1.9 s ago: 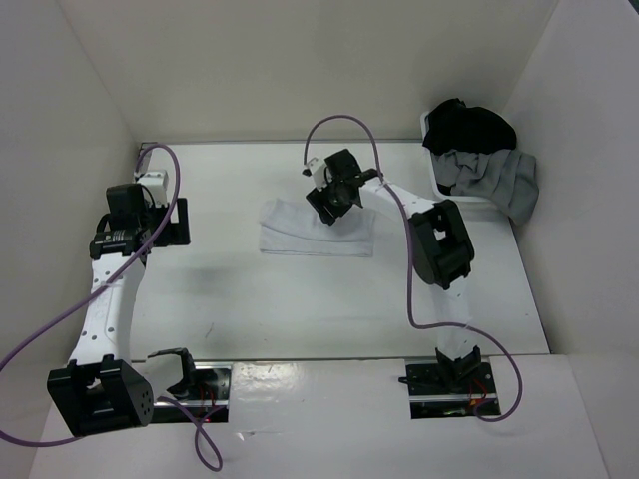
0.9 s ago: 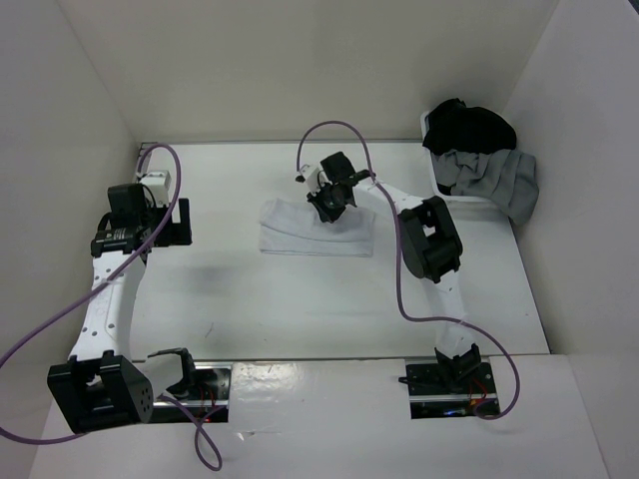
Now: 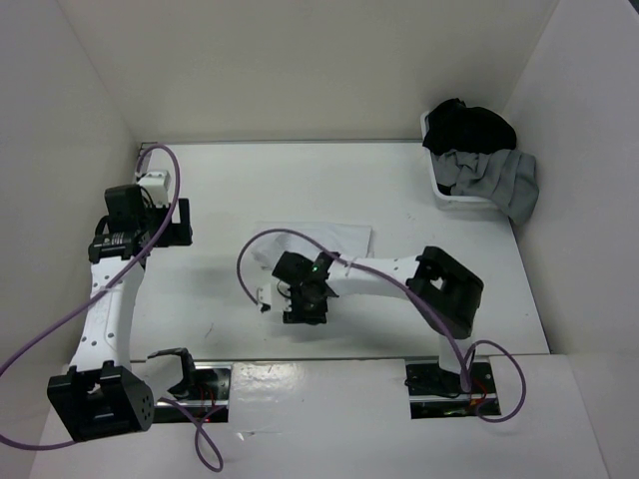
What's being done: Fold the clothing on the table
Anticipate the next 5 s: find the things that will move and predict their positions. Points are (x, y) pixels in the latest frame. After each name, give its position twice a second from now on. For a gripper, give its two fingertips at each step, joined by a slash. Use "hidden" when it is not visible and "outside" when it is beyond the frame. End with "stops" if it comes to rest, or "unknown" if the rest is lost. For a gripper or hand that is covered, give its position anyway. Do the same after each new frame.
robot's left gripper: (154, 230)/(190, 230) (162, 229)/(197, 233) (221, 236)/(241, 257) (254, 233)/(268, 257) (271, 239)/(280, 258) (277, 249)/(277, 250) (273, 249)/(274, 250) stops
robot's right gripper: (314, 322)/(312, 308) (340, 249)/(351, 226) (343, 263)/(353, 239) (343, 265)/(353, 242) (359, 256)/(372, 234) (353, 264)/(365, 242) (344, 280)/(352, 257) (344, 292)/(351, 268) (344, 296)/(350, 273) (343, 291)/(345, 280) (340, 282)/(340, 282)

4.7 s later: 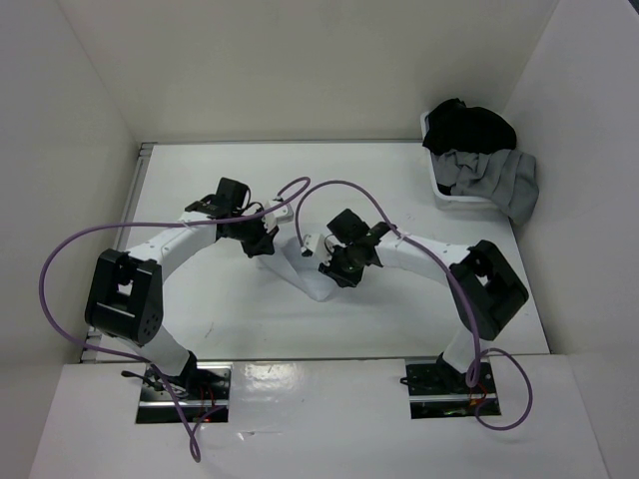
white cloth garment: (312, 258) (304, 244) (300, 230) (300, 222) (298, 215) (298, 219) (303, 224) (315, 227) stops
robot's left gripper: (273, 251)/(273, 252) (265, 242)/(265, 243) (258, 207)/(258, 208) (255, 191)/(256, 192) (248, 173)/(249, 174) (244, 171)/(245, 172) (245, 207)/(246, 209) (240, 225)/(242, 227) (228, 221)/(235, 228) (255, 230)/(263, 234) (256, 227)/(269, 229)
robot's right gripper: (340, 286)/(341, 281) (340, 267)/(340, 267) (354, 203)/(354, 203) (343, 174)/(343, 174) (343, 155)/(343, 155) (340, 145)/(340, 145) (351, 194)/(351, 194) (351, 223)/(354, 214) (355, 256)/(367, 229) (344, 235)/(365, 215) (349, 234)/(372, 215)

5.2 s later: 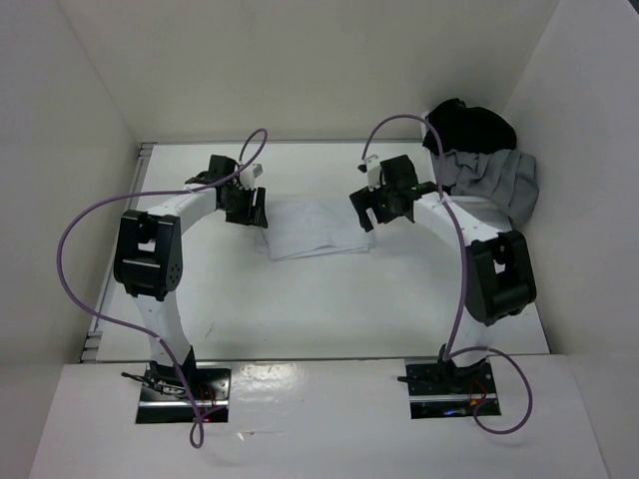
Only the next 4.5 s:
white cloth garment: (315, 228) (315, 228) (315, 228) (312, 228) (307, 222) (294, 222) (286, 225) (283, 227) (280, 229) (279, 230)
robot's left gripper: (250, 224)/(267, 226) (246, 219)/(262, 221) (243, 219)/(259, 221) (243, 220)/(258, 221) (244, 221)/(258, 223) (244, 222)/(258, 224) (245, 224)/(259, 225) (246, 224)/(260, 226) (214, 215)/(229, 215) (136, 196)/(174, 195)
robot's right gripper: (361, 225)/(386, 210) (355, 234)/(380, 223) (353, 235)/(375, 227) (359, 229)/(359, 229) (353, 212)/(353, 212) (323, 207)/(323, 207) (287, 214)/(287, 214) (259, 229)/(264, 225) (250, 242)/(273, 221) (389, 192)/(425, 184)

